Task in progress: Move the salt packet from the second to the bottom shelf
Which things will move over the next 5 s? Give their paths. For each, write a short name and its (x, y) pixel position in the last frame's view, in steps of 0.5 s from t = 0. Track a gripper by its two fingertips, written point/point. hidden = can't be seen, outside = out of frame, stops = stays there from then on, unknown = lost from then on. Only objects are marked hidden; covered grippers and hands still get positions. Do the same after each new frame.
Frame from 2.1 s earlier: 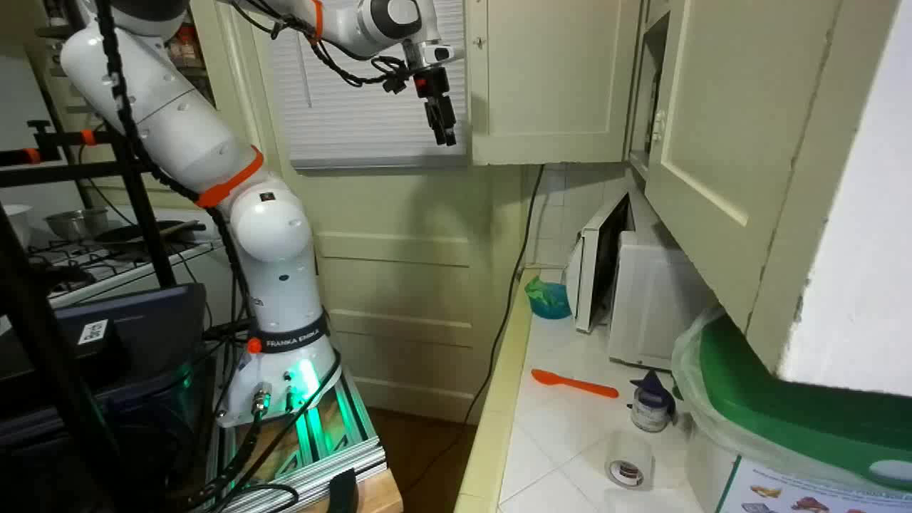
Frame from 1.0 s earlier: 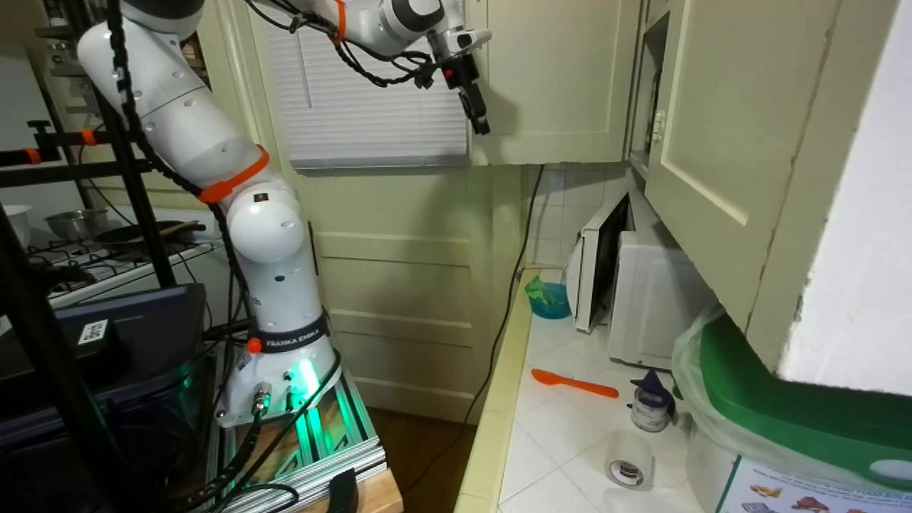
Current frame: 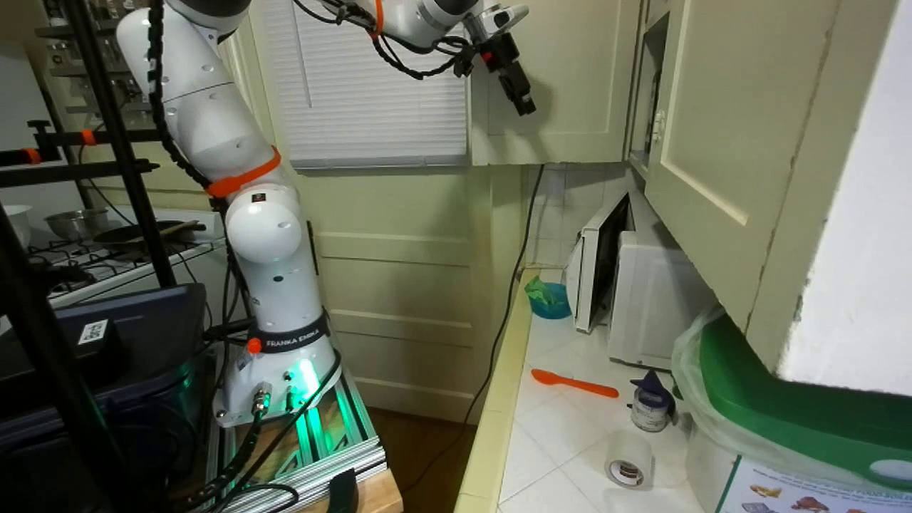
gripper: (534, 112)/(526, 114) (569, 97)/(567, 101) (608, 79)/(605, 85) (627, 71)/(617, 83) (633, 57)/(622, 71) (640, 16)/(628, 32) outside outside outside outside outside

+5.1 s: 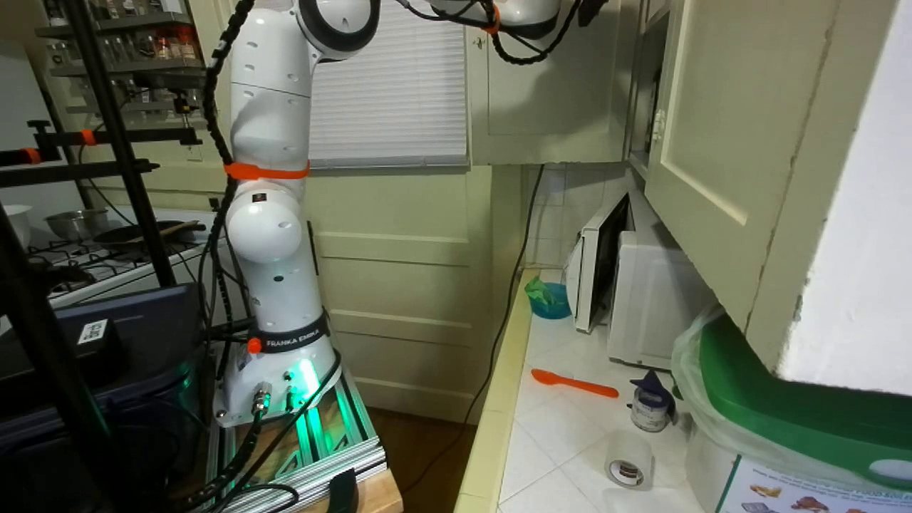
gripper: outside outside outside outside outside outside outside/(668, 6) outside/(677, 7) outside outside outside

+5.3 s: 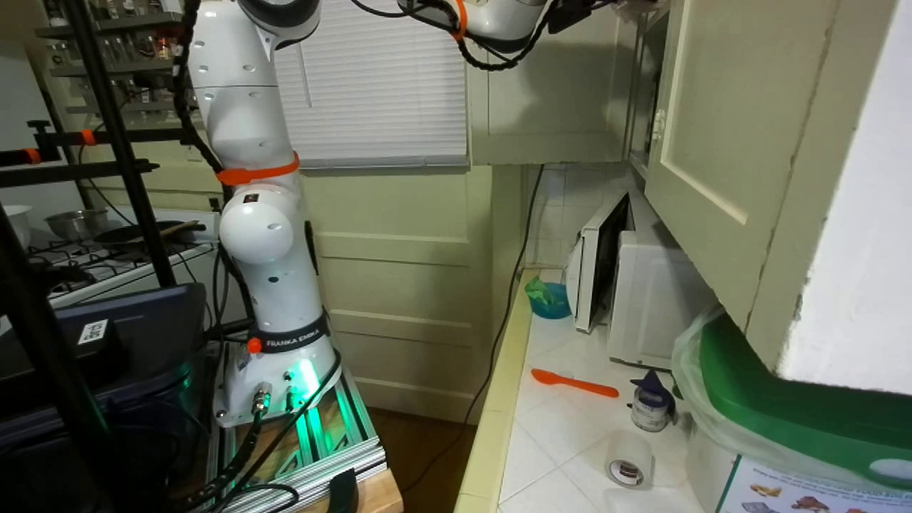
salt packet: (641, 4) (633, 6) (623, 8) (618, 20) (615, 41) (618, 62) (637, 79) (647, 96) (648, 107) (650, 119) (650, 123)
gripper: outside outside/(632, 2) (625, 7)/(618, 9) (623, 24)/(617, 25) (621, 57)/(616, 57) (624, 76)/(620, 75) (648, 96)/(644, 95) (658, 116)/(655, 115) (658, 128)/(657, 125) (663, 140)/(663, 137) (666, 142)/(666, 138)

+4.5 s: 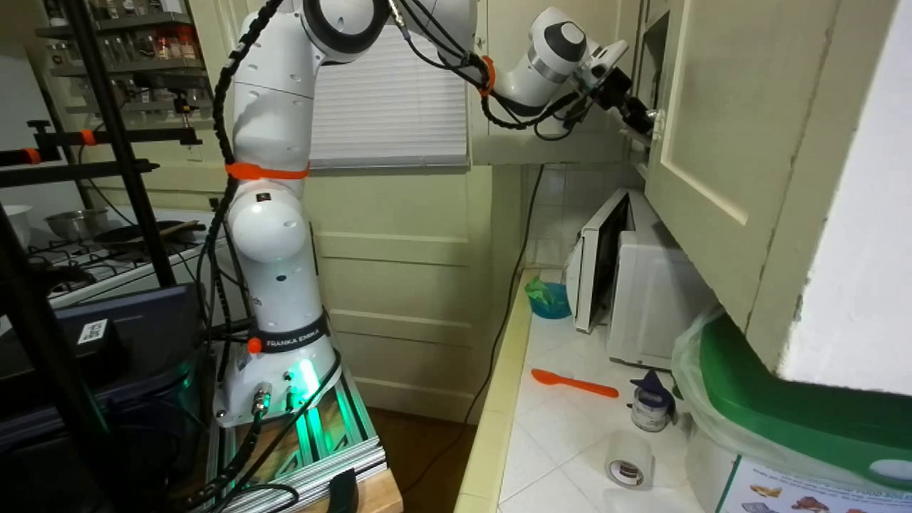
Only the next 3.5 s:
gripper: (663, 139)/(663, 136) (665, 142)/(666, 139) (669, 138)/(671, 129) (665, 131)/(665, 123) (660, 120)/(653, 116) (645, 103)/(634, 103) (625, 93)/(614, 95) (615, 90)/(604, 93)

